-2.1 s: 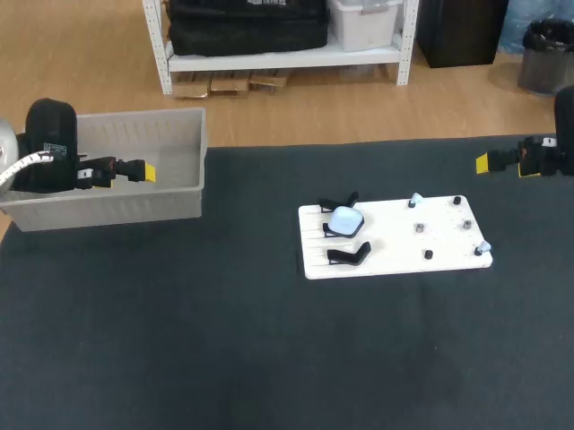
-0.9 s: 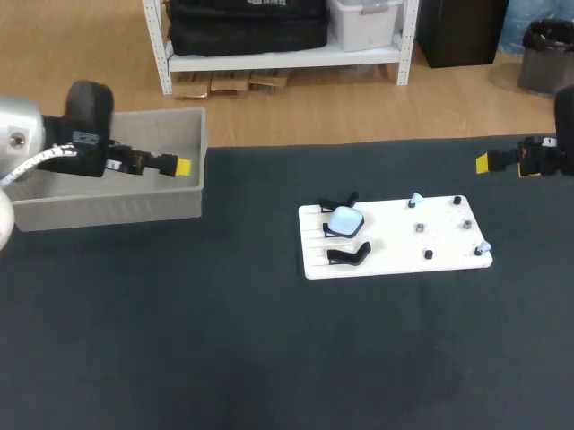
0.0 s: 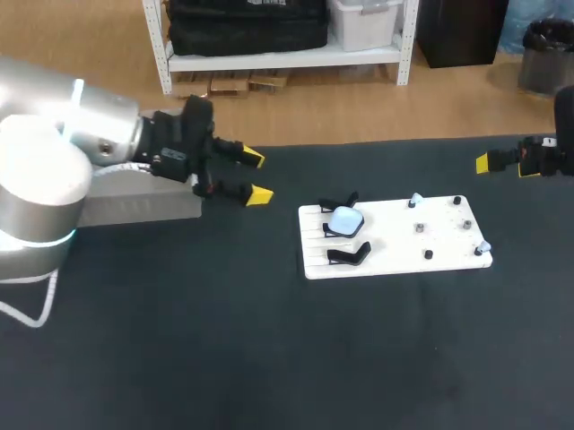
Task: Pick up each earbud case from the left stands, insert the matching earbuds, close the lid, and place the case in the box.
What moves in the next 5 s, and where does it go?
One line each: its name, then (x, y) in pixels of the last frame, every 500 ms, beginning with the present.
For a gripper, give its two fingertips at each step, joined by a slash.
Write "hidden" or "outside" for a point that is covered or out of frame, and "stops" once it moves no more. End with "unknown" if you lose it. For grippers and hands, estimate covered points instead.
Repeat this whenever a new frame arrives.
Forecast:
light blue earbud case: (345, 220) (345, 220) (345, 220) (345, 220) (345, 220) (345, 220) (345, 220) (345, 217) (344, 213) (343, 210) (337, 196)
robot's left gripper: (261, 162)/(269, 195) (294, 191)/(295, 222) (303, 200)/(304, 229) (317, 208)/(317, 226) (326, 213)/(325, 228) (330, 215)/(330, 230) (336, 214)/(336, 228) (340, 217)/(341, 230) (342, 216)/(342, 228) (341, 216)/(341, 223) (338, 186)/(337, 194)

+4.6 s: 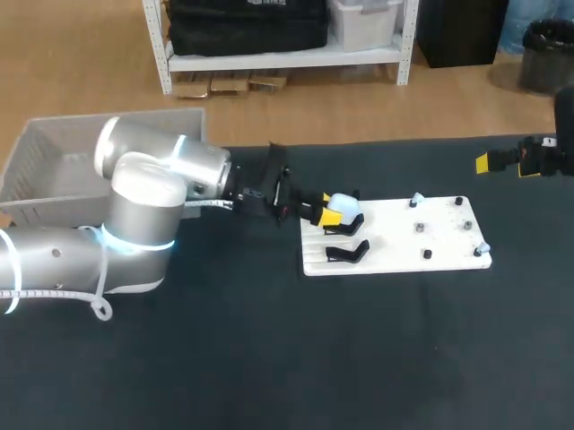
light blue earbud case: (343, 209) (335, 193) (327, 176) (328, 177) (344, 190) (349, 196) (351, 200) stops
robot's left gripper: (340, 211)/(340, 219) (336, 180)/(335, 187) (329, 178)/(327, 186) (329, 178)/(328, 187) (345, 187)/(344, 197) (351, 195)/(352, 205) (351, 200)/(351, 209) stops
robot's right gripper: (480, 170)/(519, 173) (480, 170)/(519, 173) (480, 170)/(519, 173) (480, 170)/(519, 173) (476, 173)/(515, 171) (450, 196)/(487, 184) (406, 214)/(444, 202) (375, 219)/(414, 210) (355, 214)/(394, 209) stops

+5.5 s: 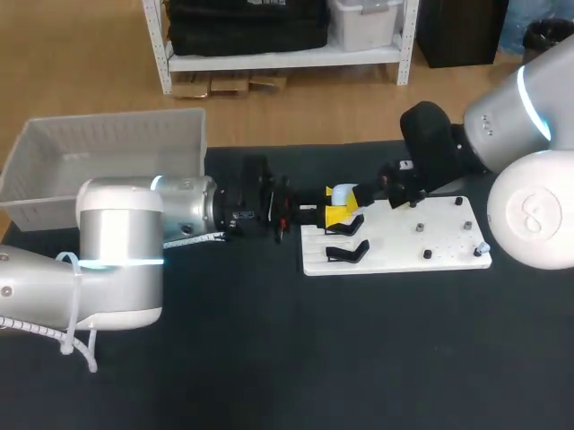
robot's right gripper: (352, 209)/(391, 206) (352, 201)/(391, 199) (360, 182)/(398, 173) (427, 207)/(467, 184) (447, 218)/(492, 194) (456, 231)/(502, 208) (465, 252)/(505, 233) (480, 253)/(500, 242) (480, 257)/(497, 247) (479, 259)/(493, 251) (481, 258)/(491, 252)

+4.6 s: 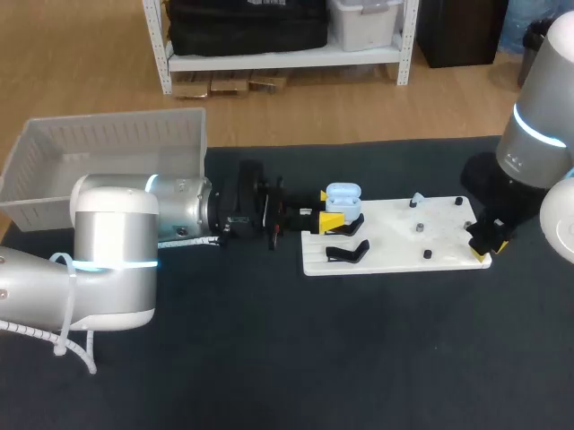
light blue earbud: hidden hidden hidden hidden hidden hidden (410, 195) (379, 190) (364, 186) (361, 192) (360, 191)
robot's right gripper: (479, 259)/(492, 251) (481, 257)/(491, 251) (484, 255)/(491, 251) (482, 255)/(489, 251) (481, 245)/(488, 240) (459, 210)/(469, 206) (391, 205)/(401, 200) (385, 203)/(394, 199) (355, 196)/(366, 195) (362, 195)/(373, 196) (357, 194)/(368, 196)

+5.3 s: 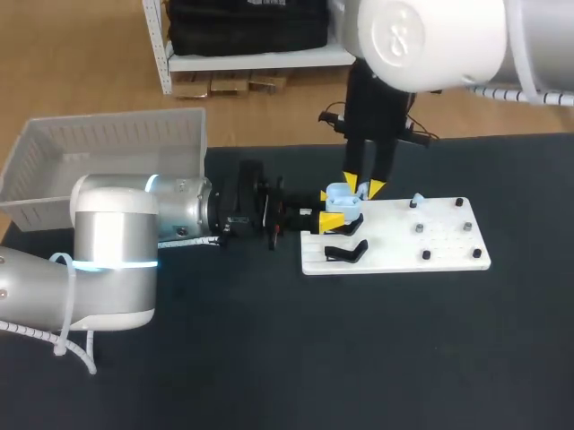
light blue earbud: (361, 191) (354, 190) (349, 190) (349, 191) (348, 193) (349, 194) (349, 198) stops
robot's right gripper: (361, 194)/(372, 197) (354, 191)/(364, 194) (349, 190)/(359, 194) (347, 192)/(356, 196) (348, 194)/(358, 198) (350, 197)/(359, 200) (348, 200)/(358, 203) (339, 196)/(359, 205) (371, 159)/(399, 168) (416, 167)/(445, 173) (408, 185)/(439, 185)

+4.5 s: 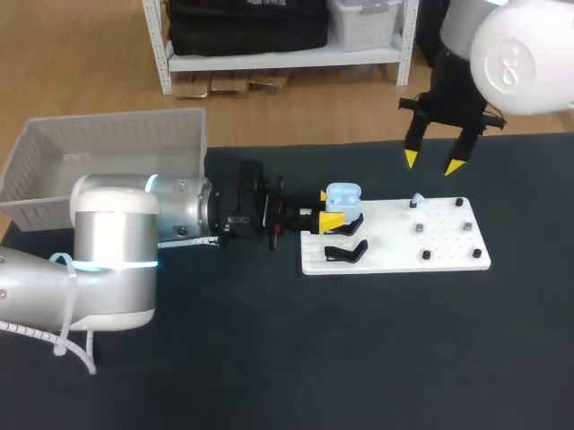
light blue earbud: (418, 199) (418, 199) (418, 199) (418, 199) (418, 199) (418, 199) (419, 197) (419, 180) (399, 171) (365, 171) (356, 179)
robot's right gripper: (416, 167)/(445, 173) (408, 185)/(439, 185) (411, 195)/(441, 197) (412, 198)/(432, 201) (413, 202)/(429, 204) (415, 204)/(426, 206) (416, 203)/(424, 204) (419, 187)/(428, 188) (401, 156)/(411, 156) (362, 177)/(373, 176) (360, 180)/(371, 179)

